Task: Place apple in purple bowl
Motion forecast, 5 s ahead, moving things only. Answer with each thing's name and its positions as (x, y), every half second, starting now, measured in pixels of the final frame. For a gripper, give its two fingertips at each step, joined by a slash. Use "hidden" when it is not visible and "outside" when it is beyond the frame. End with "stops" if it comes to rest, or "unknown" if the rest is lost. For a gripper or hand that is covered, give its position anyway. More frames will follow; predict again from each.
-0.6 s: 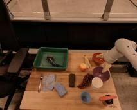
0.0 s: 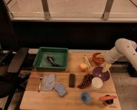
red-yellow apple: (83, 67) (83, 67) (83, 67) (83, 67) (83, 67) (83, 67) (83, 67) (83, 67) (85, 65) (90, 60) (95, 63)
robot's right gripper: (102, 72)/(97, 59) (102, 72)/(97, 59) (102, 72)/(97, 59) (102, 72)/(97, 58) (95, 69)/(88, 56) (87, 69)/(79, 57) (84, 72)/(76, 62) (84, 73)/(78, 64) (83, 69)/(81, 67) (87, 63)/(87, 62) (99, 64)/(98, 62)

